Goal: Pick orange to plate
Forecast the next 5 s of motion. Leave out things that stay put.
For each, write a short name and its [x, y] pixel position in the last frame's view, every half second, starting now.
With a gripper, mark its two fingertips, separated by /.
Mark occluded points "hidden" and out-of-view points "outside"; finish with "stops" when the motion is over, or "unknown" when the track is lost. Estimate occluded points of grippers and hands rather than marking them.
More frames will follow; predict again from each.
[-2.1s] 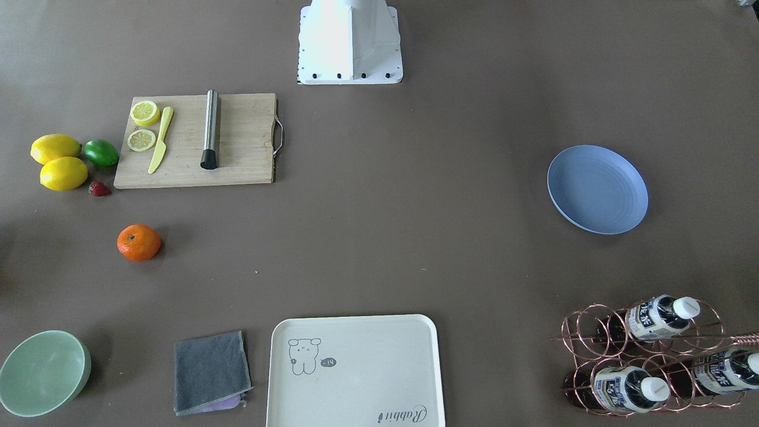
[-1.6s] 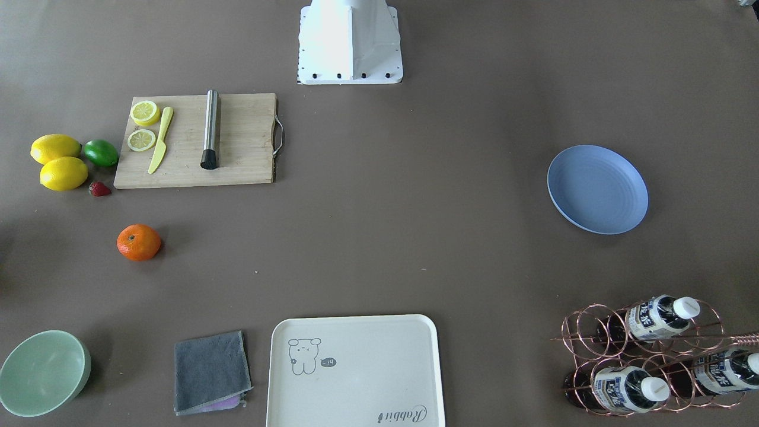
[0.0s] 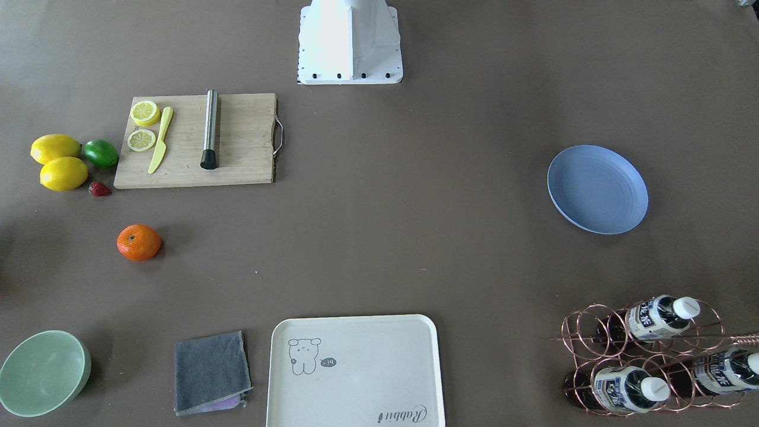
robot's left gripper: outside outside outside outside outside outside/[757, 141] [729, 179]/[691, 171] [685, 190]/[651, 183] [665, 192]/[637, 186] [653, 192]/[634, 187] [635, 188]/[634, 188]

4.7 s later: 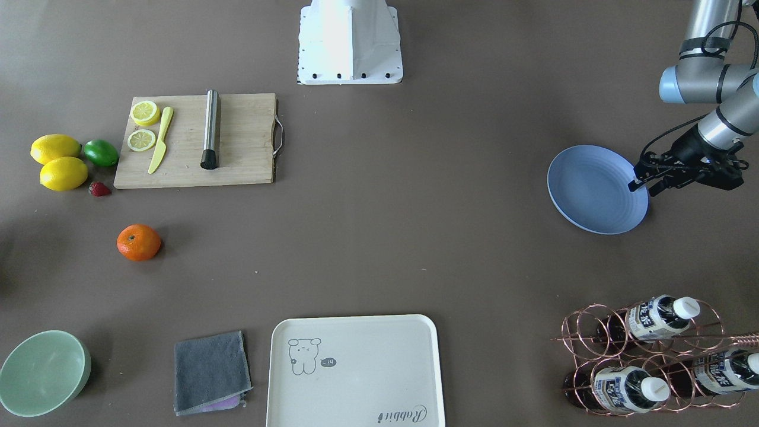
blue plate: [598, 190] [578, 181] [517, 200] [444, 212] [399, 214] [375, 211] [352, 209] stops
robot's left gripper: [647, 191]/[637, 189] [626, 185]/[624, 185] [569, 195]/[568, 195] [471, 206]/[469, 206] [413, 196]/[411, 196] [406, 198]/[399, 198] [452, 205]/[423, 205] [579, 204]/[538, 202] [730, 185]/[684, 177] outside/[737, 166] outside/[739, 166]
robot's right gripper: outside outside outside outside outside outside outside [26, 199]/outside [122, 222]/[70, 230] [144, 248]/[94, 255] [151, 255]/[104, 261]

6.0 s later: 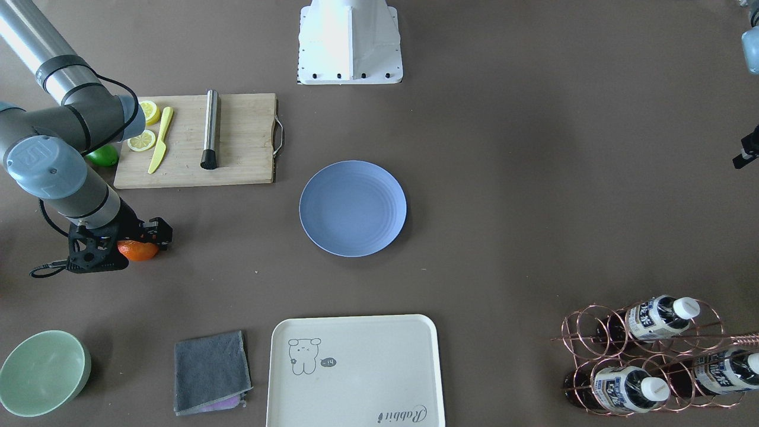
orange: [139, 242] [201, 229] [264, 217] [293, 211] [321, 205] [350, 199] stops
robot's left gripper: outside/[739, 165] outside/[738, 165] outside/[735, 162] outside/[730, 150] outside/[738, 144] outside/[743, 140] outside/[748, 135] outside/[751, 133] outside/[758, 127] outside outside
robot's right gripper: [166, 246]/[124, 249] [195, 237]/[160, 240] [287, 222]/[253, 220] [355, 211]/[322, 207] [365, 204]/[333, 201] [370, 204]/[337, 201] [359, 219]/[316, 217] [247, 268]/[198, 273] [57, 276]/outside outside outside

